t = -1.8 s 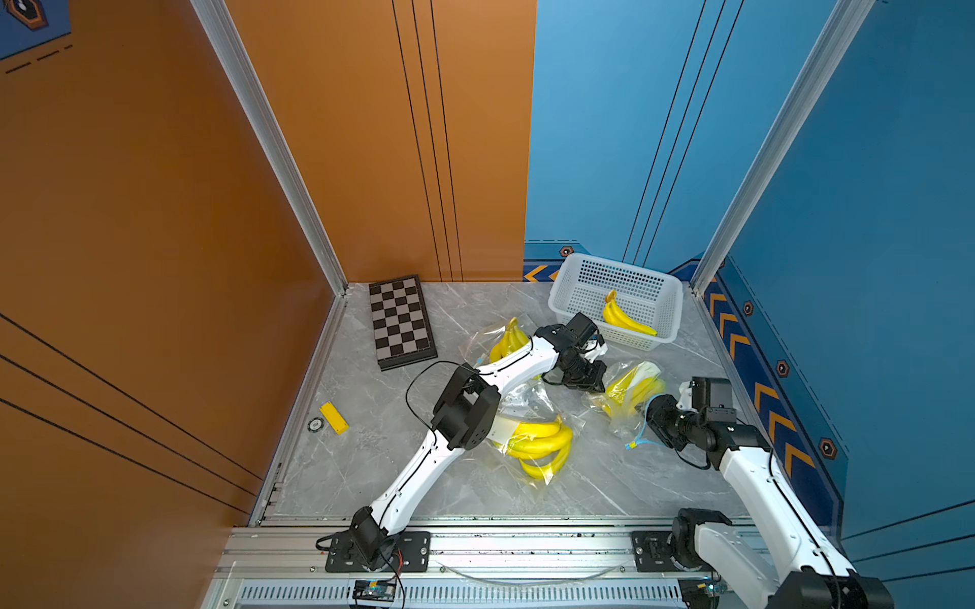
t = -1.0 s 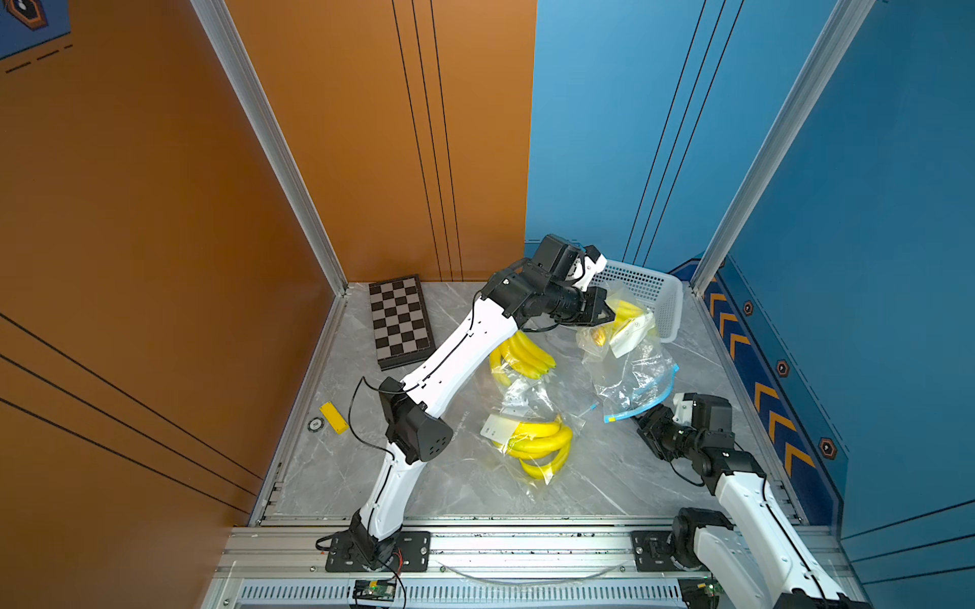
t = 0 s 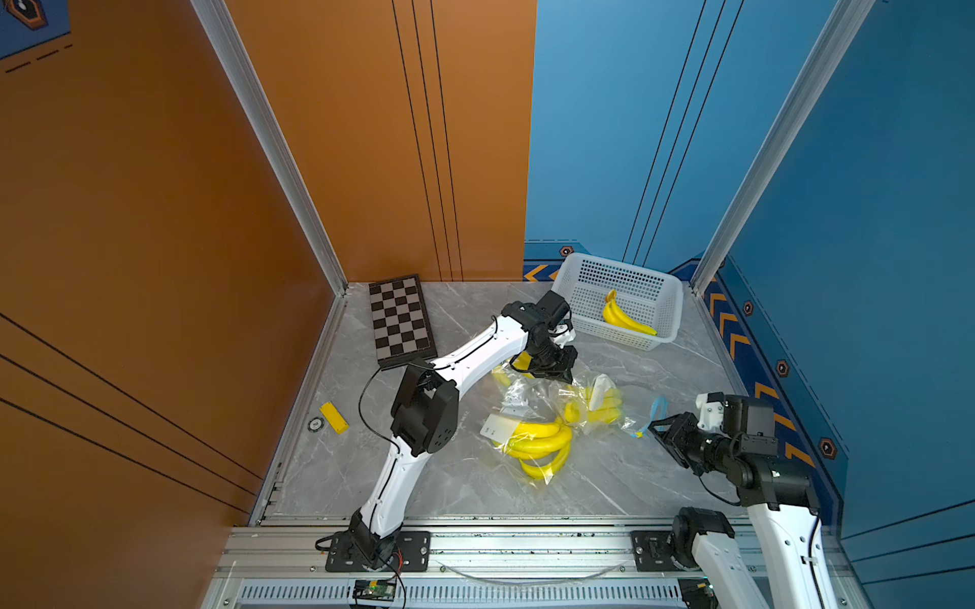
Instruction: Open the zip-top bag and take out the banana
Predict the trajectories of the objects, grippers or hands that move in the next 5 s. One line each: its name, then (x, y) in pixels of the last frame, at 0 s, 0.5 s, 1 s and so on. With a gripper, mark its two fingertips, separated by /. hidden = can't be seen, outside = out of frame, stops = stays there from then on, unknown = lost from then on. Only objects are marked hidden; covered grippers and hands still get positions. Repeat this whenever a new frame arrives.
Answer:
clear zip-top bag with blue seal: (603, 407) (603, 408) (601, 407) (595, 403) (593, 399) (589, 394) (593, 393) (589, 385) (589, 384) (594, 391) (635, 411)
yellow banana bunch: (591, 408) (591, 410) (590, 408) (587, 406) (582, 402) (584, 399) (602, 400) (634, 387) (655, 359) (660, 308) (637, 303)
robot's left gripper: (571, 381)/(572, 381) (566, 389)/(566, 389) (559, 393)/(559, 393) (558, 392)/(558, 392) (556, 393)/(556, 393) (550, 388)/(551, 388) (545, 387)/(545, 387) (524, 377)/(524, 377) (532, 374)/(533, 374) (535, 375)/(535, 375) (587, 373)/(596, 372)
robot's right gripper: (648, 425)/(656, 435) (640, 431)/(647, 440) (631, 412)/(636, 422) (607, 400)/(617, 412) (598, 398)/(609, 411) (594, 391)/(599, 397) (628, 399)/(633, 404) (658, 398)/(665, 404) (699, 357)/(709, 364) (688, 299)/(696, 306) (680, 271)/(702, 291)

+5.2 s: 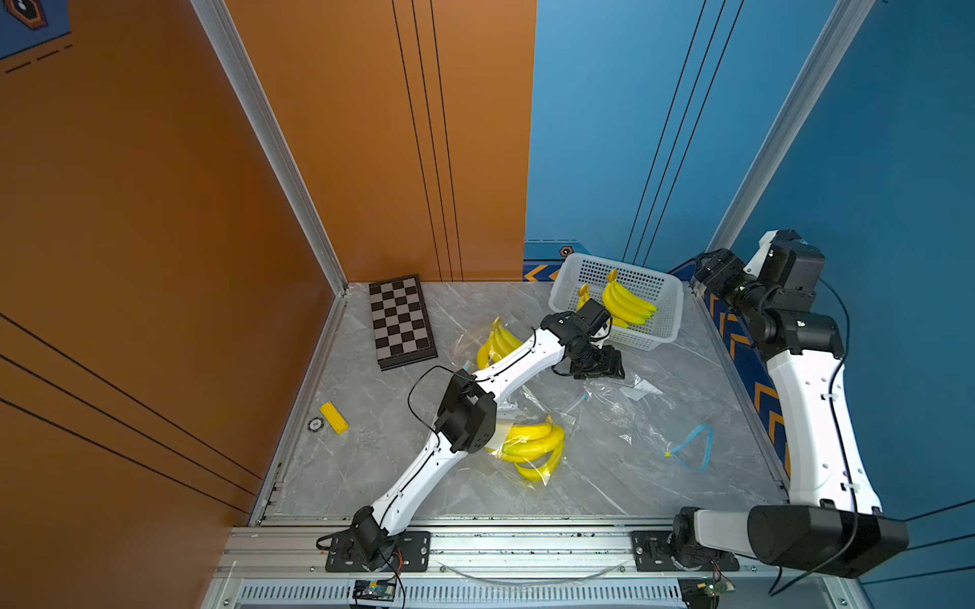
clear zip-top bag with blue seal: (652, 419) (653, 426) (655, 437) (655, 437) (655, 437) (655, 437) (658, 432) (660, 430) (662, 429) (668, 429) (670, 437)
clear zip-top bag with blue slider: (503, 438) (503, 438) (503, 438) (503, 438) (508, 435) (513, 410) (520, 407) (523, 408) stops
robot's left gripper: (599, 377)/(623, 375) (507, 371)/(536, 369) (426, 418)/(455, 407) (440, 408)/(464, 403) (467, 407)/(470, 406) (489, 375)/(490, 375) (502, 378)/(502, 378) (505, 381)/(505, 381) (496, 374)/(507, 380) (537, 333)/(552, 347) (550, 342)/(560, 353)
robot's right gripper: (698, 258)/(722, 279) (596, 332)/(624, 342) (542, 380)/(572, 383) (557, 374)/(585, 381) (561, 371)/(589, 380) (531, 378)/(557, 377) (559, 352)/(571, 342) (545, 363)/(546, 361) (544, 360)/(545, 360) (558, 339)/(558, 339) (558, 354)/(558, 354)

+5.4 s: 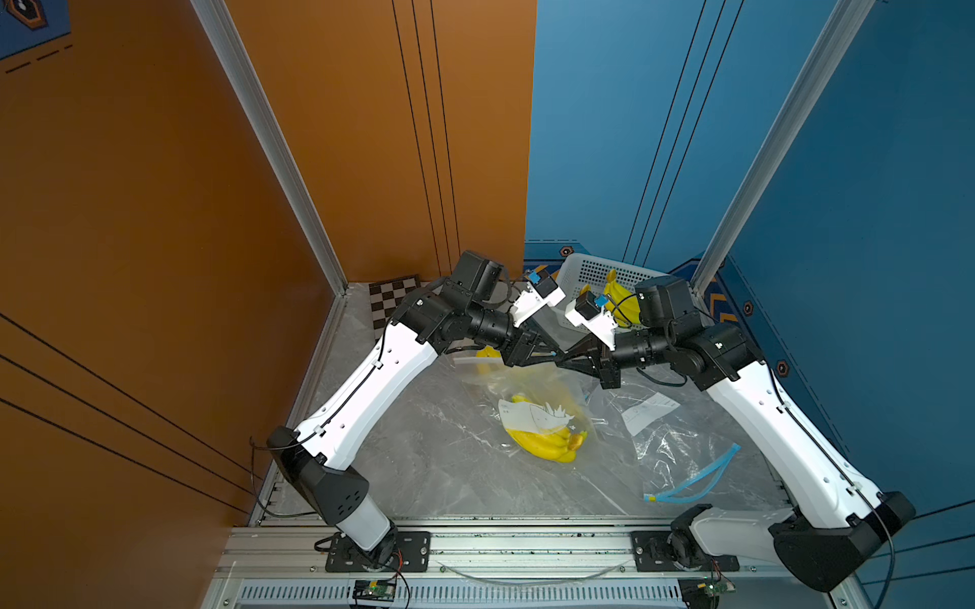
clear zip-top bag with blue slider: (532, 405) (531, 403) (534, 402) (541, 398) (547, 398) (550, 403) (555, 419) (560, 422) (567, 412) (561, 411) (556, 410)
yellow banana bunch: (544, 432) (545, 429) (548, 428) (554, 422) (559, 420) (559, 424) (558, 431) (560, 429) stops
robot's left gripper: (558, 349)/(563, 357) (559, 358)/(561, 361) (547, 358)/(548, 361) (491, 379)/(493, 381) (477, 396)/(479, 398) (492, 400)/(494, 403) (515, 432)/(517, 435) (526, 445)/(528, 448) (494, 369)/(522, 397) (521, 392)/(550, 419) (526, 393)/(547, 410)
robot's right gripper: (556, 363)/(556, 362) (560, 362)/(560, 362) (566, 359)/(566, 359) (587, 347)/(587, 347) (590, 347)/(590, 346) (592, 338)/(617, 333) (563, 403)/(597, 419) (576, 390)/(579, 393) (569, 374)/(570, 374) (545, 378)/(546, 378) (539, 379)/(540, 380)

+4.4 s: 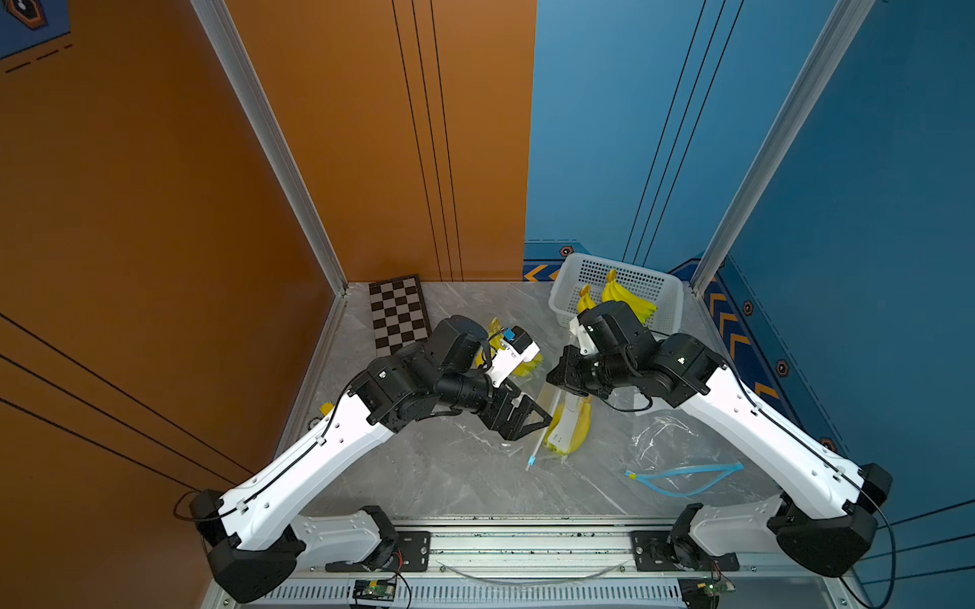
robot's left gripper: (521, 395)/(549, 422) (525, 393)/(548, 411) (530, 397)/(547, 410) (544, 408)/(545, 409) (551, 414)/(553, 415) (555, 416)/(557, 418) (550, 406)/(552, 406) (550, 408)/(552, 409) (548, 401)/(550, 402) stops
robot's right gripper: (548, 379)/(549, 379) (540, 379)/(541, 379) (538, 381)/(539, 381) (541, 382)/(544, 383) (571, 383)/(589, 395) (555, 403)/(566, 409) (554, 403)/(560, 407) (549, 396)/(556, 400) (560, 396)/(560, 396) (555, 436)/(576, 409) (569, 372)/(591, 363)

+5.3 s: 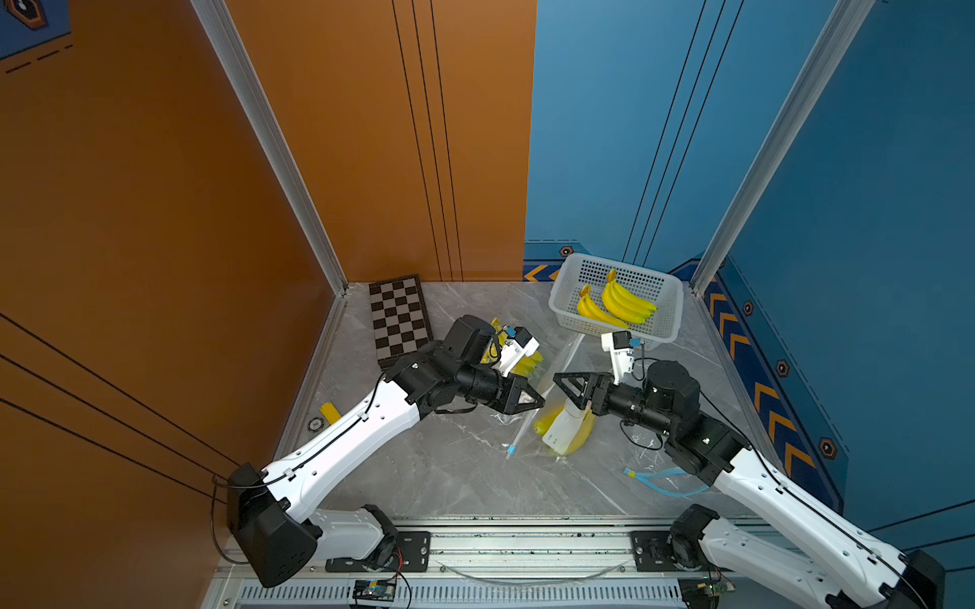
clear zip-top bag with blue slider: (556, 410) (556, 409) (554, 408) (555, 408) (559, 407) (560, 407) (554, 410) (551, 410) (544, 411) (540, 416) (535, 420)
yellow banana bunch: (565, 426) (565, 426) (565, 426) (564, 426) (565, 424) (565, 425) (558, 429) (556, 430) (543, 431) (538, 435) (533, 440)
robot's left gripper: (542, 403)/(543, 403) (541, 405)/(542, 406) (538, 398)/(539, 398) (539, 401)/(540, 401) (540, 404)/(541, 404) (515, 385)/(531, 385) (539, 391)/(550, 390) (538, 387)/(549, 386) (501, 386)/(522, 399) (515, 398)/(523, 445) (527, 417)/(529, 439)
robot's right gripper: (555, 377)/(568, 377) (532, 386)/(539, 387) (544, 386)/(548, 387) (538, 390)/(542, 391) (540, 391)/(541, 391) (558, 387)/(558, 388) (550, 387)/(550, 387) (549, 383)/(549, 383) (549, 388)/(549, 387) (539, 400)/(538, 400) (528, 406)/(528, 406)

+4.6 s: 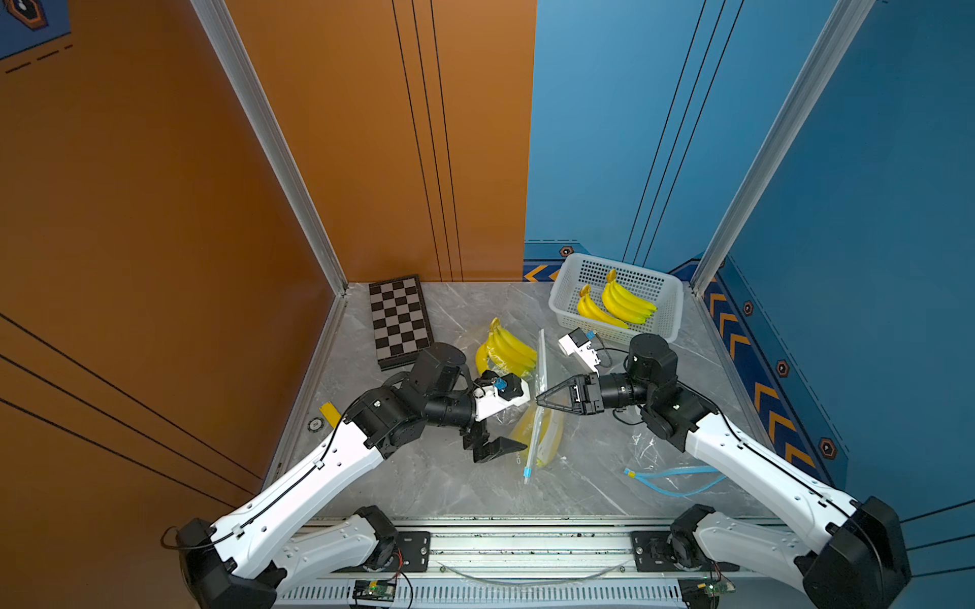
clear zip-top bag with blue slider: (539, 417) (534, 420) (529, 424) (531, 428) (532, 430) (529, 431) (524, 432) (523, 430) (540, 421) stops
yellow banana bunch: (538, 435) (532, 441) (526, 447) (529, 453) (531, 455) (527, 456) (521, 458) (521, 455) (541, 442) stops
robot's left gripper: (518, 398)/(525, 447) (528, 422)/(529, 432) (524, 416)/(524, 417) (530, 414)/(530, 415) (532, 424)/(532, 425) (530, 421)/(530, 422) (530, 421)/(530, 422) (527, 416)/(527, 417) (524, 410)/(524, 411) (511, 406)/(511, 410) (506, 395)/(514, 429)
robot's right gripper: (538, 401)/(538, 401) (527, 406)/(527, 406) (564, 387)/(571, 376) (560, 432)/(571, 398) (554, 403)/(560, 378) (547, 424)/(551, 394) (531, 442)/(533, 408) (526, 416)/(526, 415) (539, 408)/(539, 407) (563, 399)/(563, 398) (554, 409)/(554, 408)

